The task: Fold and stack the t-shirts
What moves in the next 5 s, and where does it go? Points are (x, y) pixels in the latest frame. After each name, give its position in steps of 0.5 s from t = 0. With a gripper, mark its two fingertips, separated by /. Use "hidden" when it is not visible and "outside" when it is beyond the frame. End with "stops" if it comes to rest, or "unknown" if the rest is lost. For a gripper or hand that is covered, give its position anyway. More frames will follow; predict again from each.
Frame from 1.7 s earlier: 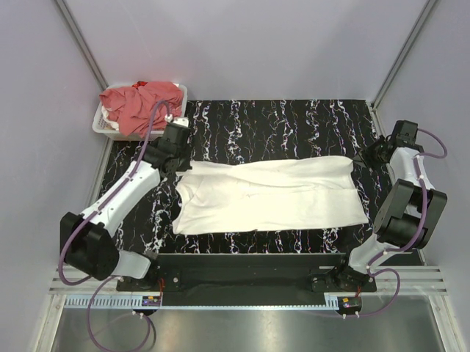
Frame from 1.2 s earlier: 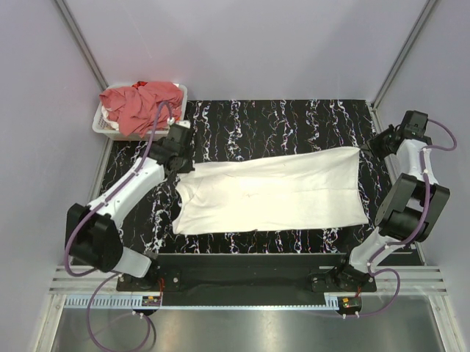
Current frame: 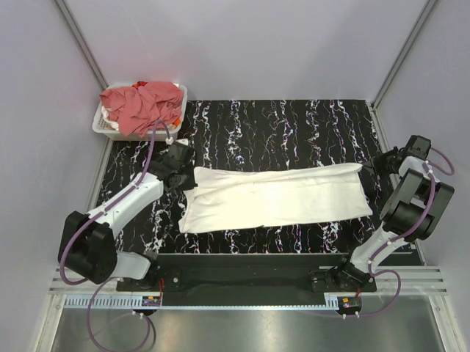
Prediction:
white t-shirt with black print: (272, 198) (272, 199) (272, 199) (272, 199) (272, 199) (272, 199) (271, 196) (270, 193) (270, 193) (264, 191) (248, 190)
robot's left gripper: (191, 185)/(191, 185) (186, 199)/(191, 198) (186, 201)/(195, 199) (205, 178)/(212, 177) (190, 173)/(203, 171) (191, 176)/(199, 174) (193, 168)/(193, 168) (187, 159)/(191, 158) (193, 168)/(205, 167) (206, 175)/(216, 174) (236, 139)/(245, 136)
robot's right gripper: (363, 164)/(363, 164) (368, 167)/(370, 182) (349, 151)/(354, 167) (331, 168)/(339, 182) (343, 162)/(353, 175) (345, 164)/(352, 171) (355, 171)/(355, 171) (351, 168)/(360, 176) (337, 169)/(351, 179) (314, 195)/(324, 202) (232, 234)/(246, 237)

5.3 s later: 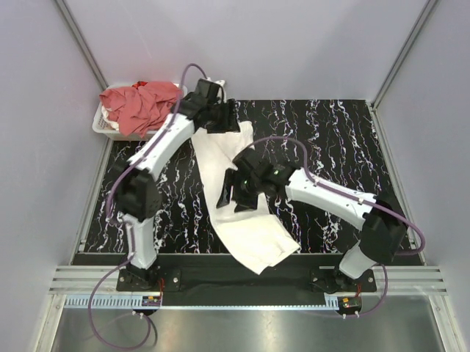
white t-shirt with black print: (239, 195) (239, 195) (241, 189) (240, 179) (239, 175) stops
robot's left gripper: (225, 131)/(239, 130) (219, 169)/(229, 168) (224, 156)/(233, 156) (216, 130)/(233, 129) (217, 109)/(241, 110) (215, 207)/(238, 210) (216, 241)/(237, 242) (221, 244)/(238, 242) (229, 245)/(232, 244) (230, 244)/(230, 244) (223, 232)/(228, 231)
robot's right gripper: (219, 205)/(235, 210) (252, 194)/(269, 198) (266, 222)/(283, 225) (257, 226)/(276, 231) (257, 214)/(278, 219) (273, 210)/(296, 218) (284, 224)/(302, 232) (280, 225)/(292, 230) (281, 230)/(290, 233) (282, 233)/(282, 233) (280, 221)/(280, 221)

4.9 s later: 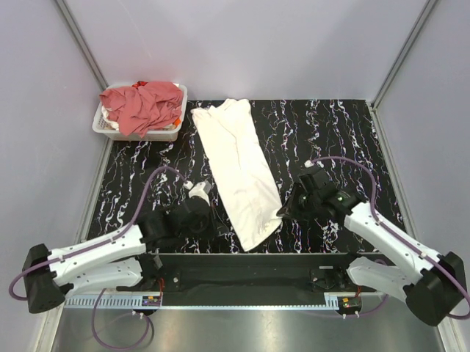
white t-shirt with black print: (239, 173) (242, 179) (242, 181) (242, 181) (242, 181) (239, 180) (237, 182) (235, 165) (235, 162) stops
robot's left gripper: (228, 230)/(228, 230) (219, 243)/(237, 241) (231, 252)/(246, 251) (236, 254)/(247, 254) (244, 252)/(244, 252) (235, 239)/(235, 239) (221, 236)/(221, 236) (208, 193)/(208, 193) (208, 172)/(208, 172) (207, 165)/(208, 165) (210, 162)/(210, 162)
robot's right gripper: (279, 215)/(279, 215) (285, 237)/(285, 237) (286, 240)/(286, 240) (285, 241)/(285, 241) (285, 242)/(285, 242) (279, 243)/(279, 243) (268, 240)/(268, 240) (261, 189)/(261, 189) (260, 173)/(260, 173) (259, 162)/(259, 162) (259, 161)/(259, 161)

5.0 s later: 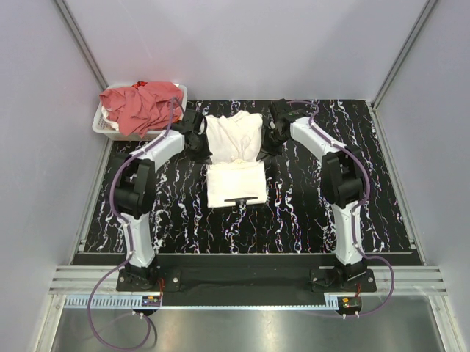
white t-shirt with black print: (234, 159) (234, 159) (234, 159) (234, 159) (234, 159) (234, 159) (235, 164) (238, 174) (241, 197) (242, 203) (242, 201)
robot's left gripper: (210, 162)/(210, 162) (197, 149)/(204, 145) (201, 182)/(216, 177) (202, 202)/(214, 198) (205, 209)/(215, 205) (212, 204)/(218, 202) (215, 206)/(216, 205) (215, 212)/(215, 212) (204, 220)/(205, 220) (208, 200)/(209, 200) (209, 177)/(210, 177)
robot's right gripper: (258, 161)/(258, 161) (257, 138)/(267, 144) (266, 185)/(281, 193) (262, 199)/(271, 204) (262, 201)/(264, 202) (261, 201)/(261, 201) (263, 205)/(263, 205) (271, 211)/(271, 211) (275, 228)/(275, 228) (276, 208)/(276, 208) (276, 188)/(276, 188)

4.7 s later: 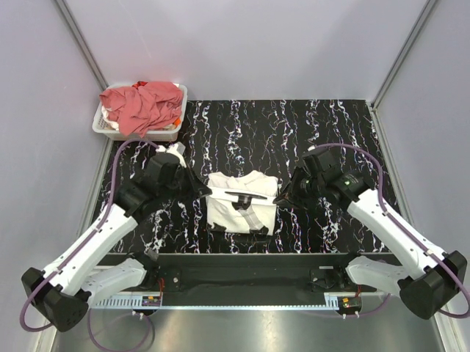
white t-shirt with black print: (242, 203) (242, 199) (242, 196) (242, 195) (242, 195) (243, 196) (243, 197) (243, 197) (251, 192) (266, 181) (310, 147)
robot's left gripper: (209, 191)/(210, 190) (212, 171)/(212, 171) (214, 169)/(215, 169) (212, 162)/(219, 159) (215, 168)/(225, 165) (216, 206)/(225, 203) (185, 193)/(201, 191) (169, 199)/(185, 197) (168, 199)/(184, 197) (165, 196)/(178, 195) (157, 194)/(169, 192)
robot's right gripper: (276, 202)/(276, 202) (276, 183)/(276, 183) (274, 177)/(275, 177) (266, 165)/(279, 173) (255, 180)/(268, 187) (254, 214)/(265, 221) (262, 185)/(282, 193) (274, 187)/(285, 190) (275, 187)/(275, 187) (294, 164)/(294, 164) (339, 133)/(339, 133)

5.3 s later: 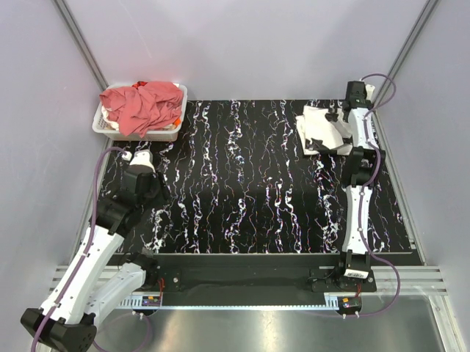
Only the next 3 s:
white t-shirt with black print: (328, 131) (341, 122) stops
robot's left gripper: (157, 194)/(169, 192) (158, 195)/(169, 193) (154, 194)/(170, 191) (143, 194)/(170, 188) (141, 194)/(168, 188) (137, 194)/(164, 188) (135, 194)/(162, 187)
robot's right gripper: (356, 124)/(356, 124) (363, 103)/(368, 106) (358, 96)/(377, 108) (289, 140)/(309, 148) (267, 212)/(285, 216) (262, 211)/(279, 215) (264, 214)/(280, 218)

